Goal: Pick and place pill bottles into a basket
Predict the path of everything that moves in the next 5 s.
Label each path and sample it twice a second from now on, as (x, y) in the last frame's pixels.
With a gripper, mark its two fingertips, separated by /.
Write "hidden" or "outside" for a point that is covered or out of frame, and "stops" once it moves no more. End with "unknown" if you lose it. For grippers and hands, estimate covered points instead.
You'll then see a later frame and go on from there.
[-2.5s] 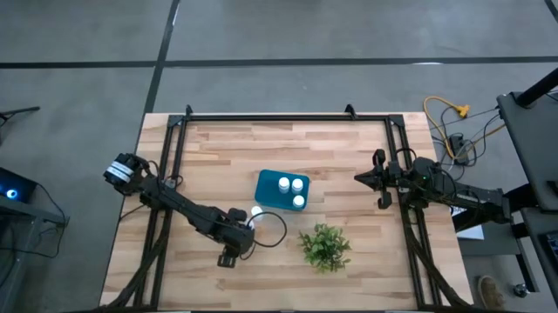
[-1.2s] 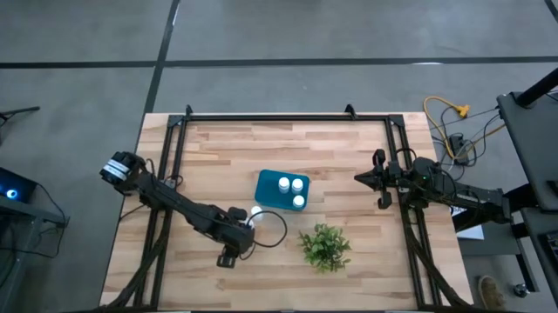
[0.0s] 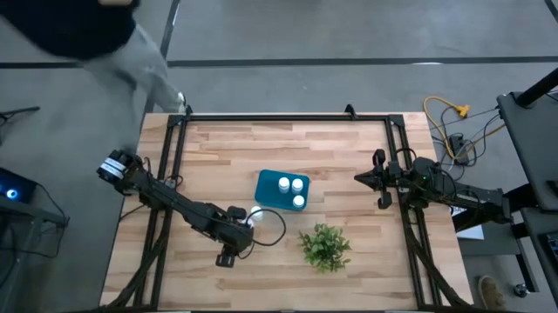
white pill bottle: (248, 225) (247, 224) (248, 220) (252, 207) (252, 205) (256, 195) (260, 186) (264, 179) (266, 180) stops
robot's left gripper: (244, 241)/(241, 250) (243, 244)/(240, 253) (244, 232)/(240, 242) (249, 214)/(246, 224) (249, 212)/(246, 221) (258, 187)/(255, 196) (266, 173)/(263, 182) (266, 172)/(264, 180) (268, 173)/(265, 181) (271, 176)/(269, 183) (272, 175)/(269, 183)

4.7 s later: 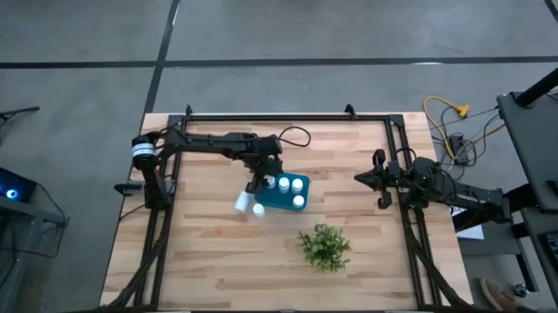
robot's left gripper: (272, 176)/(269, 183) (272, 175)/(269, 183) (273, 174)/(270, 184) (273, 171)/(269, 181) (261, 165)/(259, 177) (246, 177)/(246, 188) (238, 187)/(243, 196) (234, 190)/(241, 198) (234, 201)/(241, 211) stops

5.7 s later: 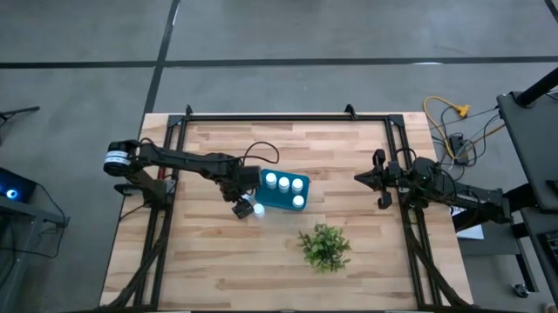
robot's left gripper: (237, 201)/(243, 211) (233, 204)/(239, 215) (237, 195)/(245, 204) (237, 193)/(247, 201) (242, 197)/(252, 205) (242, 197)/(251, 205) (241, 197)/(251, 205) (238, 196)/(248, 203) (238, 200)/(248, 207) stops

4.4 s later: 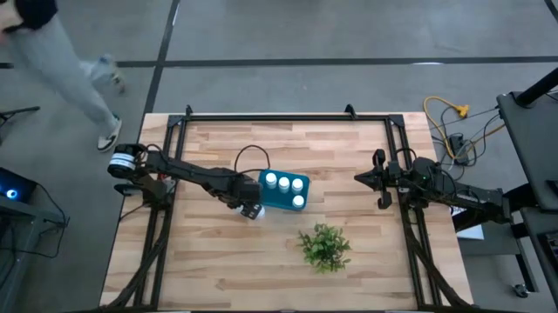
white pill bottle: (244, 206) (243, 206) (243, 206) (242, 206) (242, 206) (242, 206) hidden hidden (248, 197) (254, 188) (260, 179)
robot's left gripper: (237, 202)/(248, 209) (235, 201)/(246, 208) (231, 203)/(243, 209) (233, 203)/(244, 210) (235, 203)/(245, 212) (236, 202)/(245, 210) (237, 204)/(244, 209) (238, 203)/(243, 208) (232, 197)/(238, 202) (250, 182)/(254, 190) (255, 177)/(257, 185)

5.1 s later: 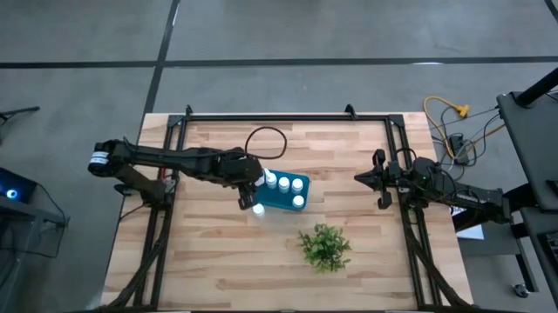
white pill bottle: (261, 177) (261, 178) (261, 178) (272, 175) (287, 166) (288, 166) (288, 161) (290, 155) (293, 154) stops
robot's left gripper: (255, 177)/(257, 185) (255, 177)/(256, 186) (255, 177)/(257, 186) (266, 172)/(267, 182) (283, 162)/(284, 172) (284, 161)/(284, 171) (285, 152)/(286, 162) (289, 148)/(290, 159) (291, 147)/(293, 158) (295, 147)/(296, 158) (296, 146)/(297, 157)
robot's right gripper: (354, 178)/(354, 178) (354, 177)/(354, 177) (354, 176)/(354, 176) (352, 162)/(352, 159) (328, 154)/(330, 142) (301, 152)/(304, 133) (302, 163)/(302, 142) (302, 161)/(303, 138) (304, 160)/(304, 137) (306, 160)/(305, 136) (284, 159)/(283, 136)

